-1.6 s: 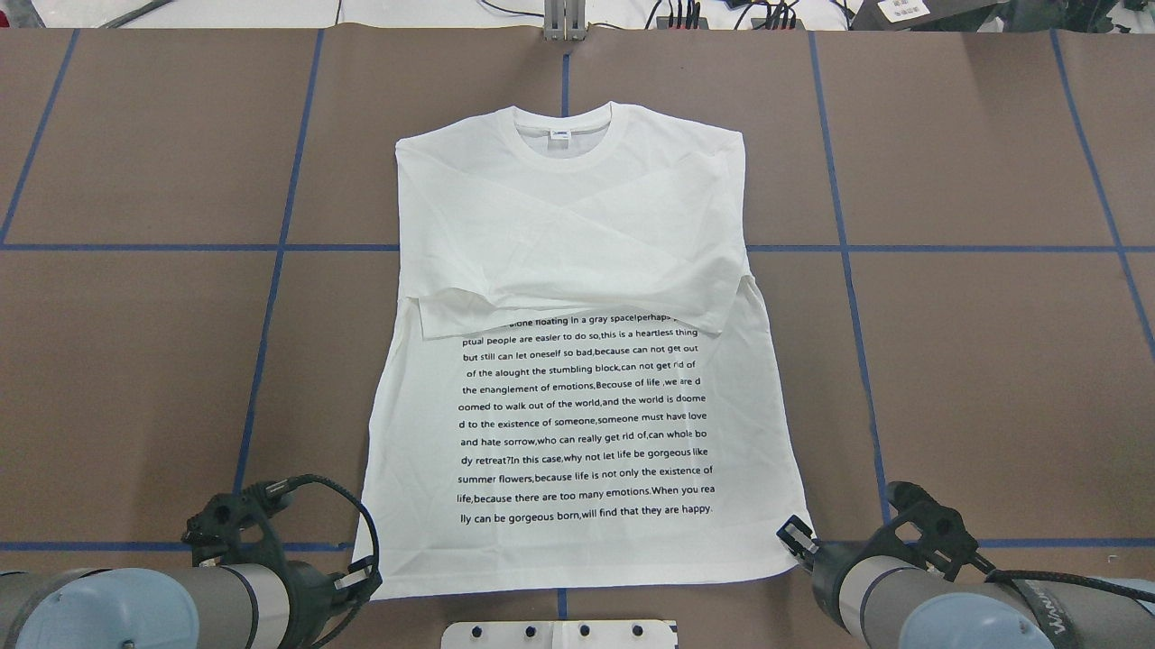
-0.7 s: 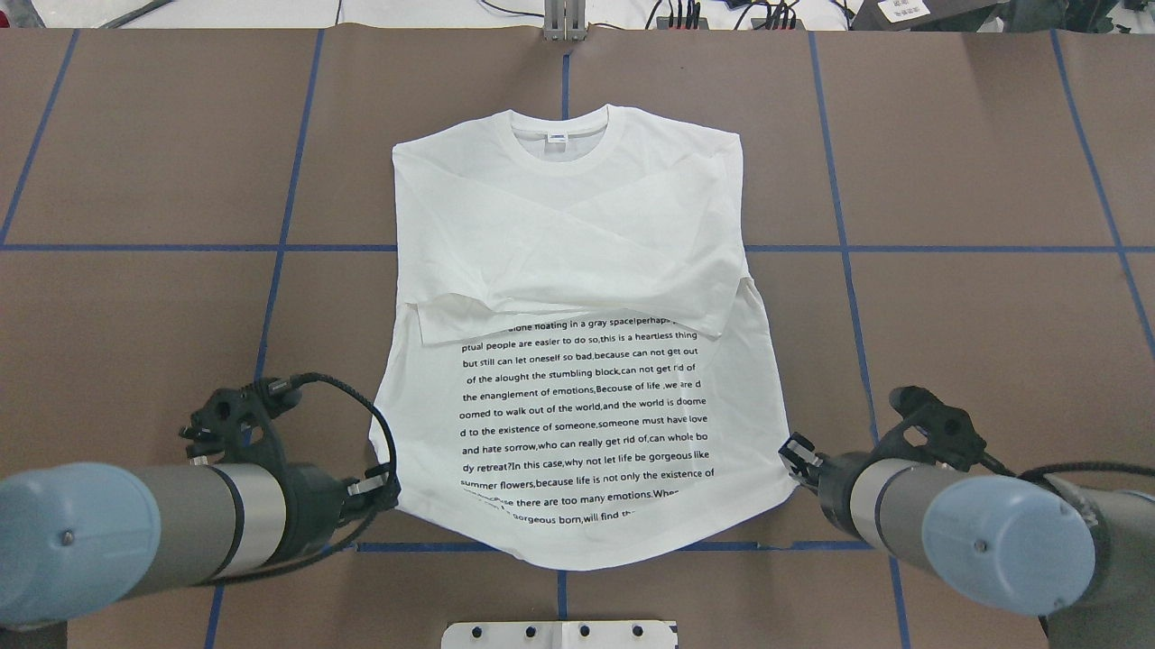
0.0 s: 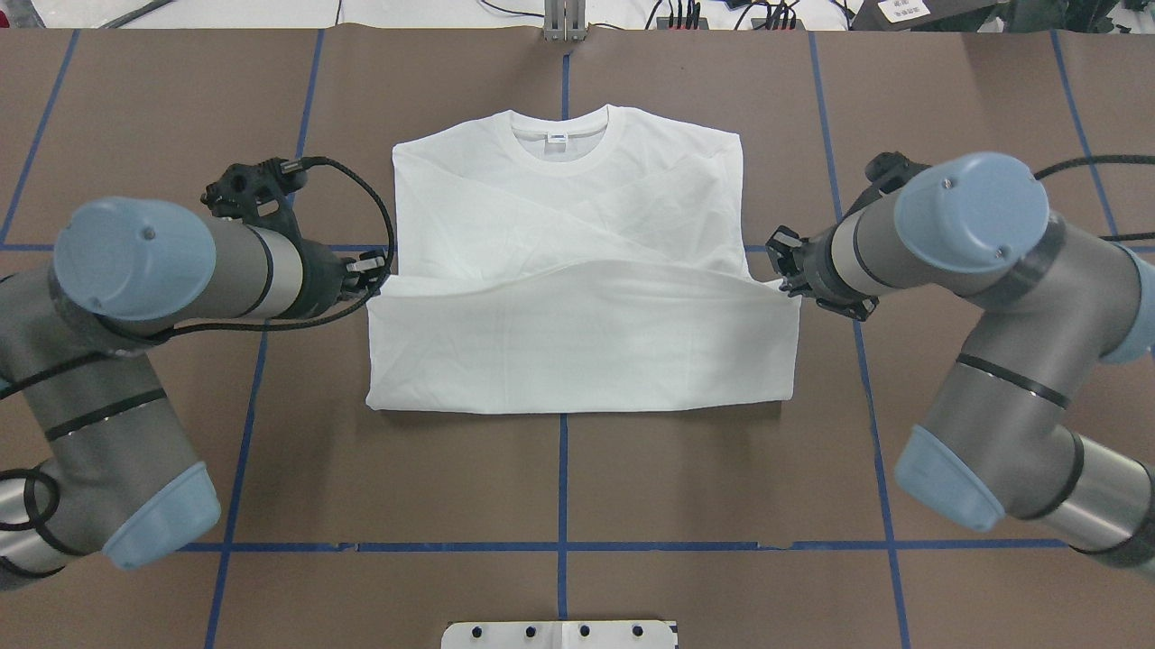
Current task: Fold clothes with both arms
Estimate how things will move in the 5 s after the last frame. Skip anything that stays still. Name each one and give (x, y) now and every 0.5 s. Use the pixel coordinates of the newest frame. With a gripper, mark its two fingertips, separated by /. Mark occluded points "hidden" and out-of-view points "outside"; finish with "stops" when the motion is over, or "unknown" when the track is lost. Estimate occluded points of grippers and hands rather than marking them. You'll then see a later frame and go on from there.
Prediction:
white printed T-shirt: (576, 267) (576, 253) (576, 239) (576, 234) (581, 234) (580, 231) (578, 229) stops
robot's left gripper: (374, 289)/(375, 289) (363, 211)/(364, 211) (387, 178)/(388, 178) (391, 173)/(392, 173) (387, 165)/(388, 165) (365, 151)/(367, 151) (370, 146)/(371, 146) (384, 139)/(386, 138) (394, 139)/(395, 138) (390, 143)/(391, 143) (386, 146)/(387, 145)
robot's right gripper: (785, 289)/(789, 291) (779, 205)/(783, 207) (757, 173)/(760, 175) (755, 157)/(758, 159) (786, 161)/(790, 163) (798, 163)/(802, 165) (776, 145)/(779, 147) (758, 142)/(761, 143) (752, 144)/(755, 145) (745, 149)/(748, 150) (737, 145)/(752, 153)

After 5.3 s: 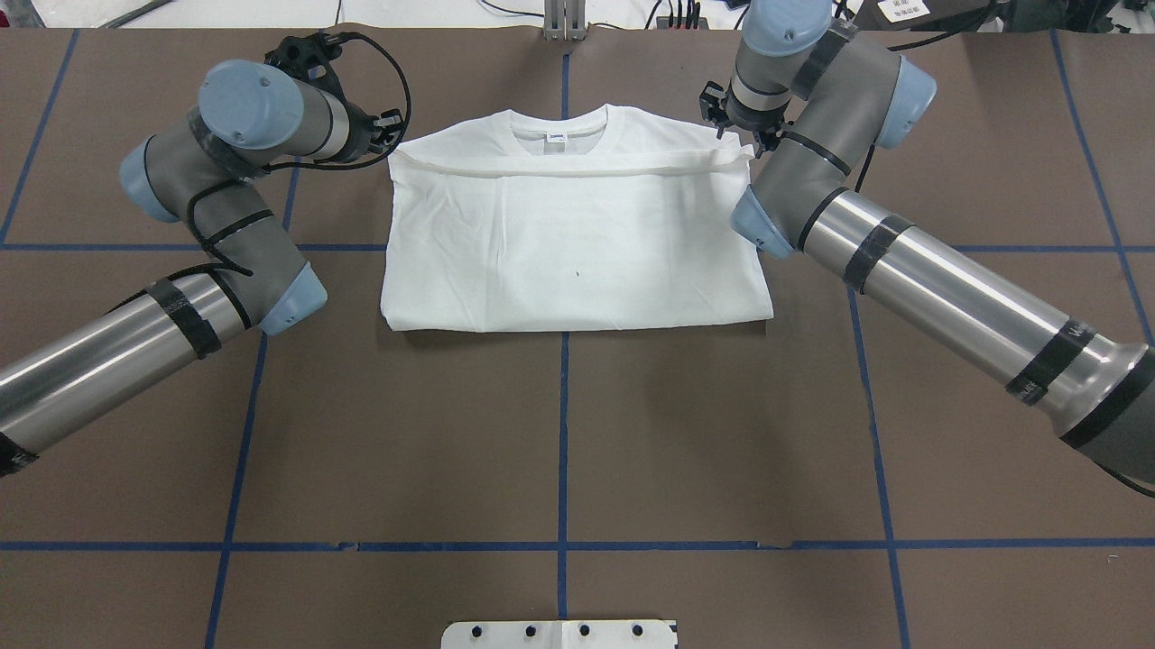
white printed T-shirt: (572, 224) (572, 224) (572, 224) (572, 224) (572, 224) (571, 224) (588, 250) (635, 339) (670, 420) (673, 429) (673, 429)
robot's left gripper: (382, 147)/(390, 144) (367, 130)/(381, 125) (365, 119)/(379, 114) (363, 120)/(377, 114) (361, 121)/(375, 116) (359, 123)/(373, 117) (363, 120)/(377, 114) (366, 141)/(380, 134) (384, 180)/(398, 171) (410, 272)/(429, 257) (438, 376)/(466, 355)
robot's right gripper: (723, 135)/(757, 153) (723, 131)/(763, 156) (736, 224)/(778, 262) (736, 282)/(774, 324) (742, 290)/(776, 327) (753, 305)/(758, 310) (760, 346)/(762, 347) (767, 505)/(768, 507) outside (744, 508)/(799, 560) (749, 327)/(804, 384)

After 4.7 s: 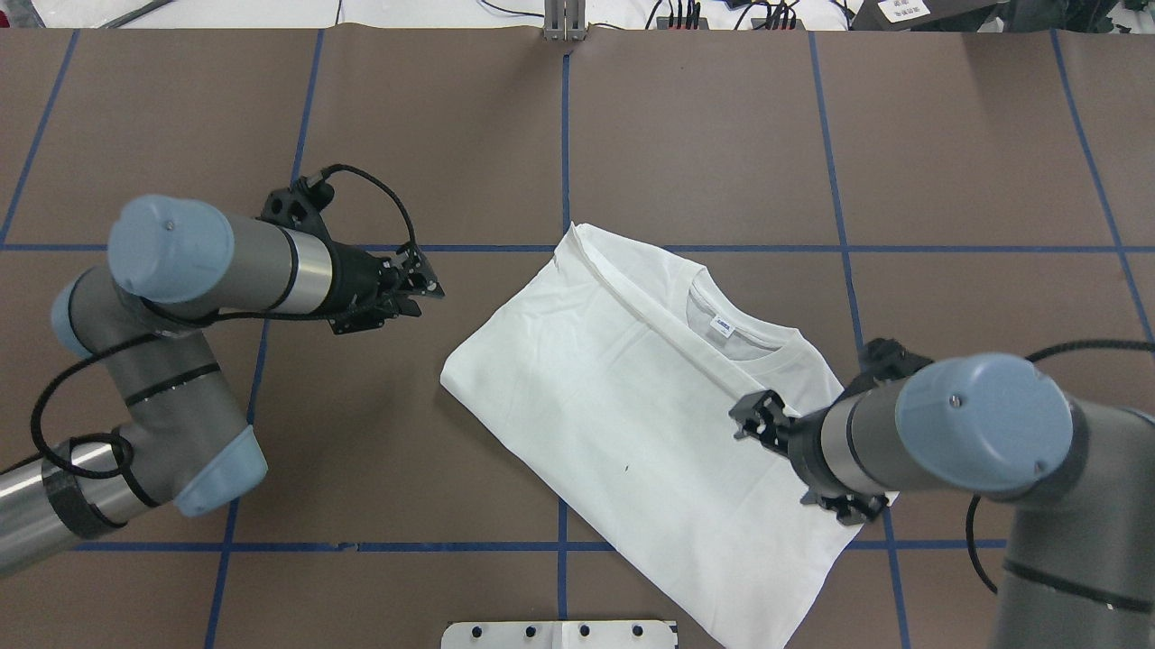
white printed T-shirt: (673, 429) (673, 429) (670, 427) (663, 420) (612, 368) (570, 314) (565, 305) stops
robot's left gripper: (421, 308)/(441, 293) (442, 386)/(470, 366) (444, 392)/(466, 376) (448, 368)/(450, 366) (444, 220)/(446, 219) (454, 138)/(457, 136) (448, 130)/(464, 119) (398, 148)/(414, 137) (373, 157)/(388, 147) (368, 161)/(384, 150) (366, 163)/(382, 153)
robot's right gripper: (742, 437)/(803, 497) (752, 312)/(805, 368) (749, 303)/(802, 359) (749, 303)/(802, 359) (749, 302)/(801, 358) (744, 301)/(796, 357) (693, 310)/(749, 360) (644, 397)/(713, 416) (638, 448)/(709, 436) (635, 458)/(702, 435) (621, 458)/(685, 434)

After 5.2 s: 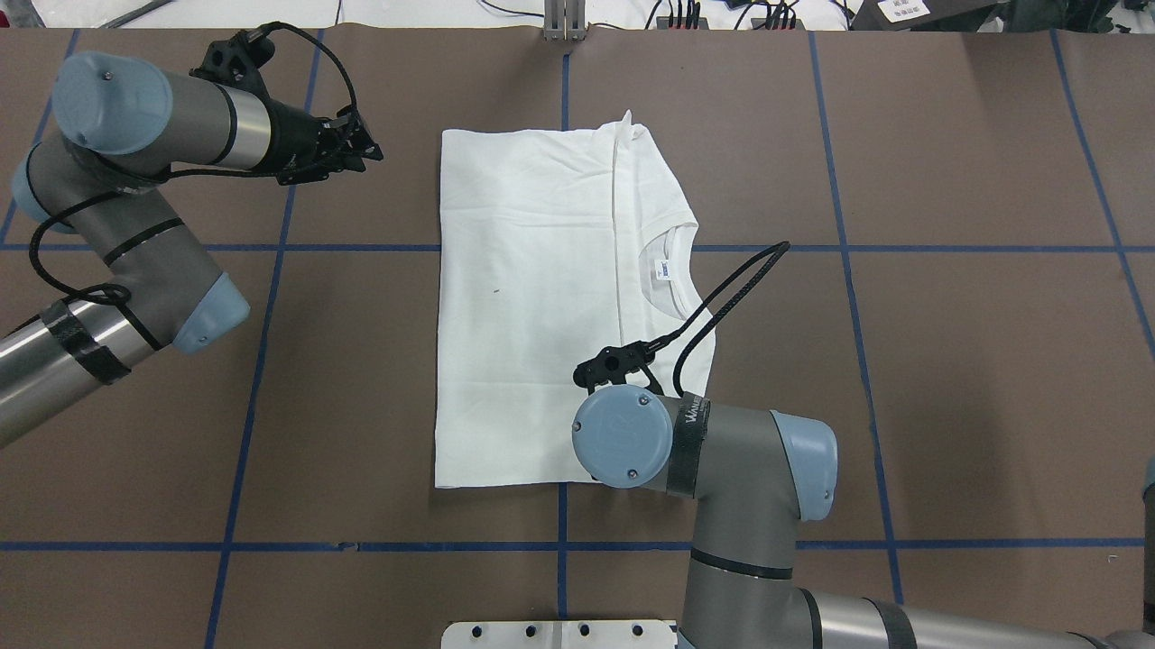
robot's right gripper: (625, 460)/(689, 436) (659, 454)/(722, 428) (707, 449)/(770, 420) (672, 438)/(744, 437) (628, 430)/(679, 480) (632, 422)/(666, 484) (639, 425)/(670, 487) (640, 427)/(669, 484) (644, 429)/(665, 469) (651, 441)/(657, 452) (656, 448)/(658, 452)

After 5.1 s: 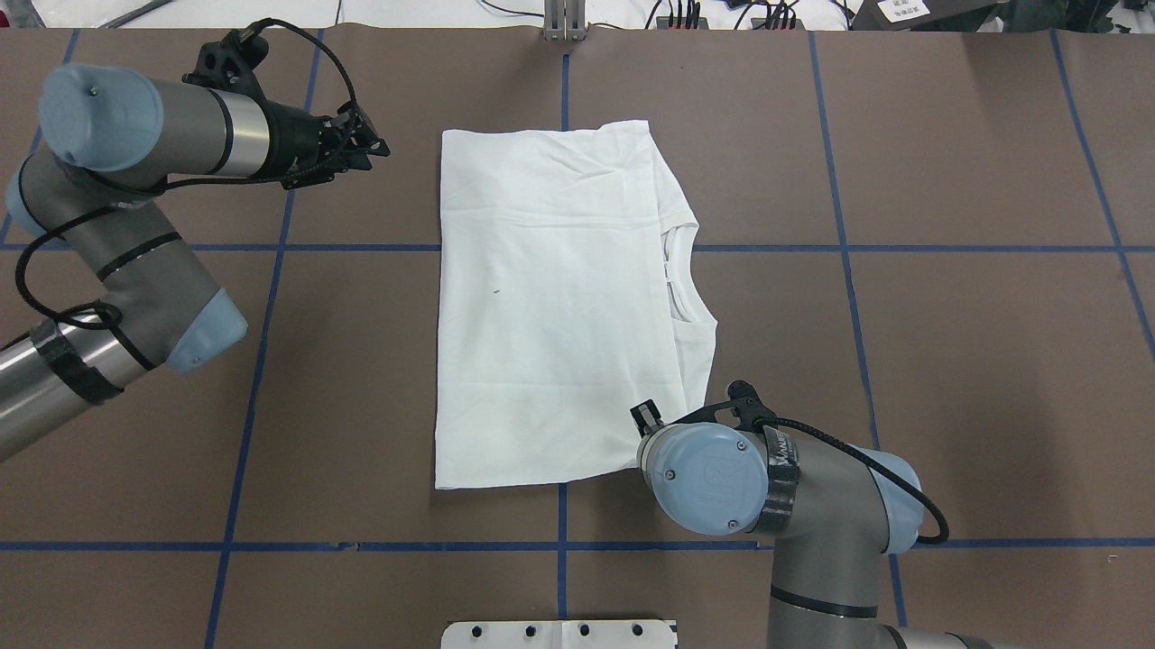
white printed T-shirt: (567, 305) (567, 311) (567, 315) (567, 315) (567, 315) (567, 315) (568, 319) (572, 352) (574, 344) (574, 310) (573, 303)
robot's left gripper: (373, 165)/(389, 152) (406, 280)/(422, 266) (421, 425)/(438, 408) (425, 488)/(447, 468) (427, 500)/(448, 481) (437, 499)/(444, 493) (448, 491)/(448, 491) (446, 518)/(446, 518) (464, 465)/(464, 465) (472, 328)/(472, 328) (457, 246)/(457, 245)
robot's right gripper: (657, 450)/(658, 454) (655, 462)/(657, 465) (653, 463)/(655, 466) (652, 463)/(654, 466) (651, 464)/(653, 467) (650, 464)/(652, 467) (651, 462)/(653, 465) (674, 490)/(675, 493) (682, 436)/(684, 440) (674, 323)/(676, 326) (644, 263)/(646, 266)

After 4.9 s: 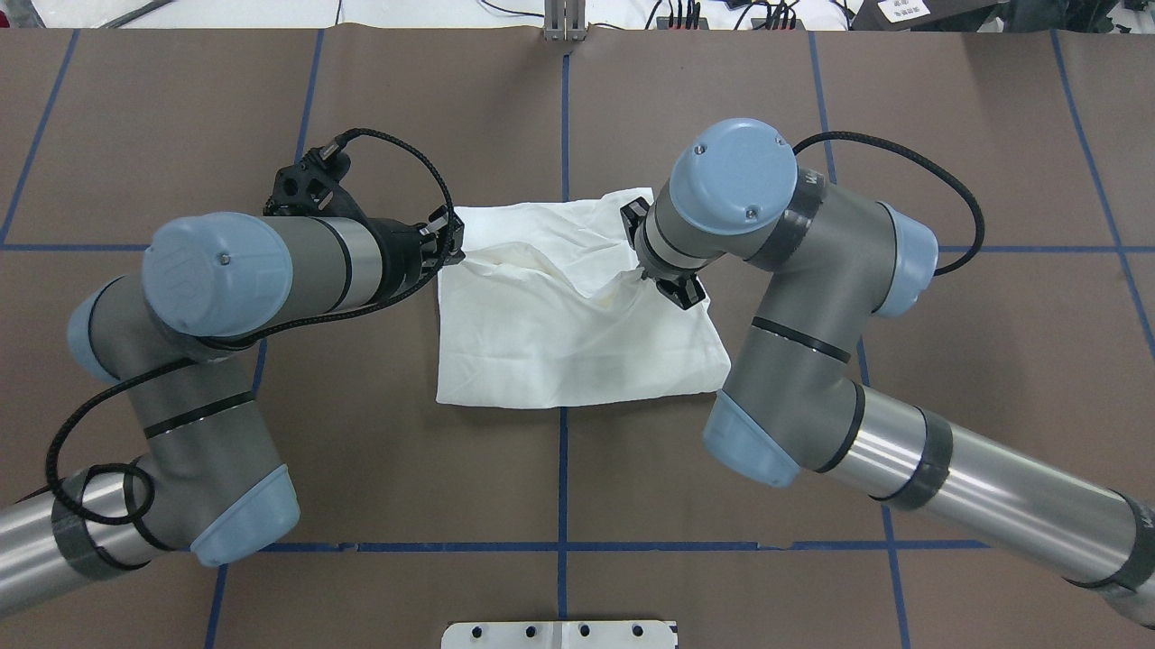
white printed T-shirt: (574, 305) (566, 295) (563, 283) stops
robot's left gripper: (457, 253)/(458, 252) (455, 206)/(455, 206) (452, 190)/(452, 190) (430, 180)/(436, 176) (391, 157)/(411, 144) (326, 150)/(349, 145) (130, 123)/(177, 133) outside outside outside outside
robot's right gripper: (646, 270)/(648, 273) (631, 223)/(633, 225) (623, 208)/(625, 211) (624, 184)/(644, 207) (698, 134)/(747, 171) (815, 124)/(872, 150) (1013, 126)/(1078, 135) (1141, 189)/outside outside outside outside

